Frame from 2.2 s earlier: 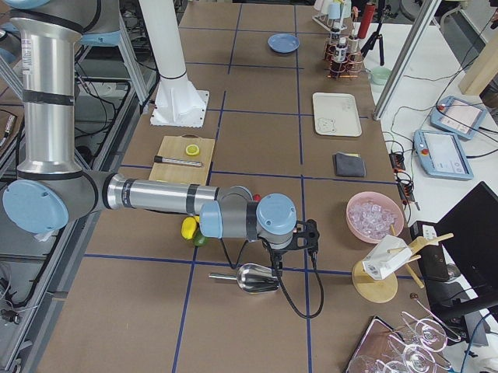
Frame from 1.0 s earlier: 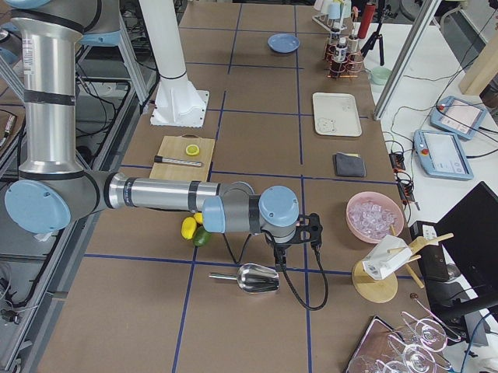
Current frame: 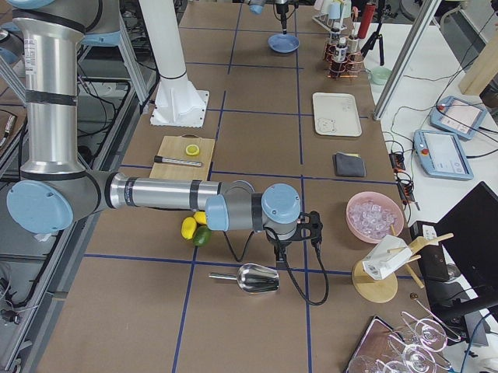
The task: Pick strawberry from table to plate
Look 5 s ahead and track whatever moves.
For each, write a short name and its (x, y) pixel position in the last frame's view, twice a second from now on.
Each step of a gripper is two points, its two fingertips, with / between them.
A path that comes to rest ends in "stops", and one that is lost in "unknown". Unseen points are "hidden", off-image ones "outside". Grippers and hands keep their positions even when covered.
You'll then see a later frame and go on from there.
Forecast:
blue plate: (283, 43) (283, 43) (283, 43) (283, 43) (283, 43) (282, 48) (284, 62) (286, 76) (278, 91) (267, 106) (267, 108)
robot's left gripper: (281, 32)/(281, 37) (282, 36)/(282, 41) (281, 38)/(281, 41) (280, 38)/(280, 41) (280, 40)/(280, 40) (281, 32)/(281, 32) (286, 36)/(286, 36) (279, 69)/(279, 69) (266, 93)/(267, 93) (259, 99)/(259, 99) (259, 97)/(261, 99)
robot's right gripper: (280, 232)/(281, 260) (280, 232)/(281, 260) (280, 231)/(282, 259) (280, 230)/(282, 258) (280, 230)/(282, 258) (280, 229)/(282, 257) (287, 217)/(291, 244) (288, 201)/(290, 227) (287, 178)/(286, 202) (286, 174)/(286, 197) (284, 174)/(284, 197)

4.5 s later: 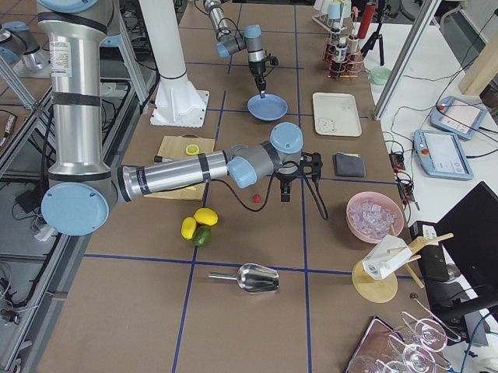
red strawberry: (257, 198) (257, 198) (257, 198) (257, 198) (257, 198) (257, 198) (257, 194) (262, 166) (266, 145) (270, 125) (273, 109)
robot's left gripper: (259, 99)/(259, 99) (259, 97)/(261, 99) (268, 77)/(271, 82) (281, 59)/(283, 64) (284, 50)/(286, 56) (284, 49)/(286, 55) (284, 48)/(286, 55) (290, 34)/(290, 41) (293, 14)/(291, 23) (295, 5)/(292, 15) (296, 3)/(293, 13)
robot's right gripper: (286, 174)/(286, 197) (284, 174)/(284, 197) (273, 177)/(272, 198) (262, 182)/(261, 201) (258, 186)/(257, 205) (257, 192)/(257, 204) (258, 193)/(258, 199) (262, 165)/(262, 172) (273, 115)/(273, 120) (270, 106)/(271, 111) (272, 108)/(272, 112)

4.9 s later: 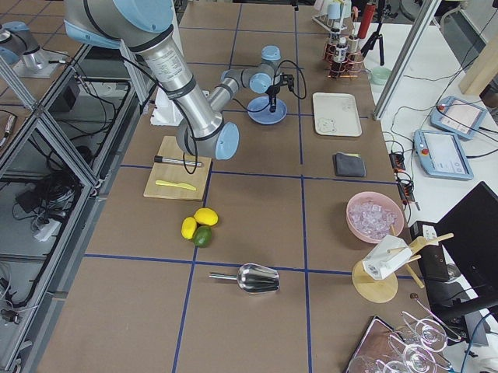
robot's left gripper: (296, 3)/(293, 13) (297, 3)/(294, 13) (297, 4)/(294, 14) (295, 3)/(292, 12) outside/(288, 4) outside stops
robot's right gripper: (272, 108)/(272, 112) (270, 105)/(270, 111) (267, 97)/(267, 109) (278, 109)/(282, 122) (286, 154)/(294, 171) (280, 203)/(288, 227) (281, 223)/(286, 249) (274, 238)/(277, 266) stops

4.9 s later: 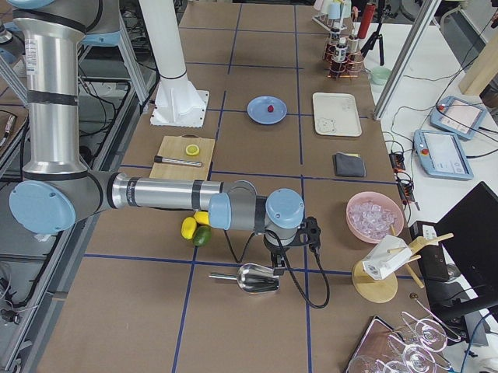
robot's right gripper: (273, 239)/(276, 267) (277, 237)/(277, 265) (279, 237)/(278, 265) (279, 236)/(278, 264) (279, 235)/(279, 264) (280, 235)/(279, 263) (281, 234)/(280, 262) (280, 234)/(280, 262) (280, 234)/(280, 262) (285, 227)/(286, 255) (291, 210)/(298, 236)

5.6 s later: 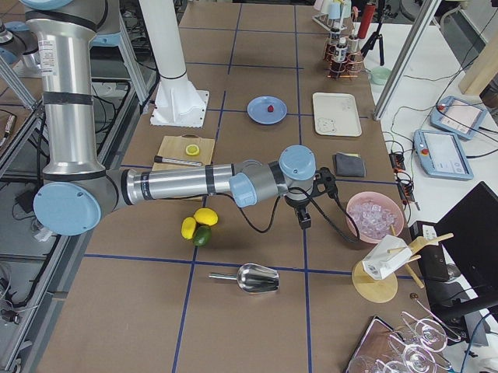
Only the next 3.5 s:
robot's right gripper: (294, 199)/(302, 223) (293, 198)/(302, 222) (294, 195)/(303, 219) (285, 211)/(292, 236) (279, 225)/(281, 252) (276, 228)/(276, 255) stops

